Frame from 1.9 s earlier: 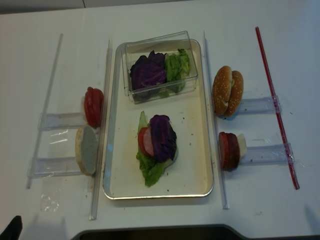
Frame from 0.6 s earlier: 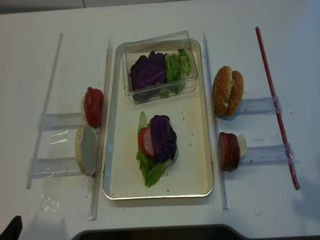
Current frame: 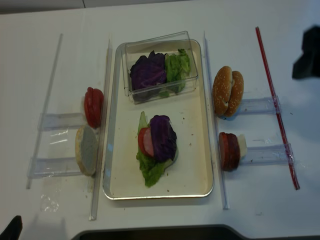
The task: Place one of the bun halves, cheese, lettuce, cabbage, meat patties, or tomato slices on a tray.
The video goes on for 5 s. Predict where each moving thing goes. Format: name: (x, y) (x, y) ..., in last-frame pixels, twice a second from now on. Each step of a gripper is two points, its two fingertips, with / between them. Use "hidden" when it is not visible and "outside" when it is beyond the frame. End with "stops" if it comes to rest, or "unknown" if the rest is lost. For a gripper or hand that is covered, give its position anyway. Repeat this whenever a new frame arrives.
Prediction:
sesame bun top: (222, 91) (222, 91) (222, 91) (222, 91) (222, 91) (222, 91) (220, 91) (218, 91) (218, 91) (218, 89) (215, 86)
right gripper: (294, 76)/(319, 94) (252, 50)/(286, 66) (214, 60)/(245, 69) (208, 68)/(237, 76) (204, 76)/(234, 82) (202, 82)/(232, 87) (204, 88)/(228, 91) (208, 91)/(224, 91) (209, 91)/(223, 90) (210, 89)/(223, 88) (207, 87)/(221, 86)

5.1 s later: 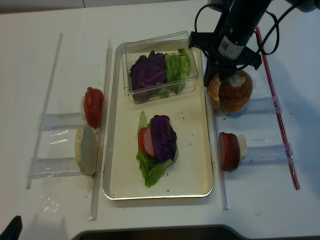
sesame bun top: (214, 86) (210, 80) (203, 73) (185, 80) (159, 100) (138, 109) (132, 114) (144, 120) (158, 126) (158, 133) (157, 131)
right gripper: (206, 86)/(221, 85) (202, 81)/(217, 79) (196, 74)/(211, 72) (177, 81)/(193, 79) (151, 103)/(166, 99) (130, 112)/(144, 108) (123, 114)/(137, 112) (137, 116)/(148, 118) (152, 120)/(160, 124) (153, 127)/(160, 132) (152, 125)/(159, 131)

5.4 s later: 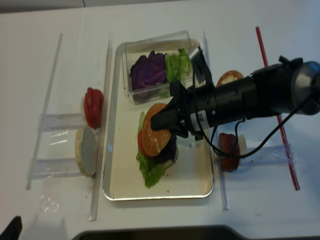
right gripper: (151, 124)/(158, 130) (149, 123)/(157, 129) (149, 125)/(157, 131) (148, 125)/(161, 135) (149, 127)/(163, 137) (155, 128)/(170, 136) (164, 126)/(179, 132) (178, 119)/(191, 122) (199, 90)/(214, 90) (222, 66)/(239, 64) (259, 45)/(275, 43)

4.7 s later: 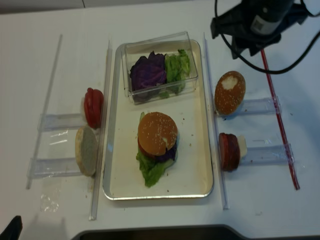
right gripper: (234, 58)/(251, 55) (278, 35)/(294, 33) (305, 20)/(319, 20) outside outside outside outside outside outside outside outside

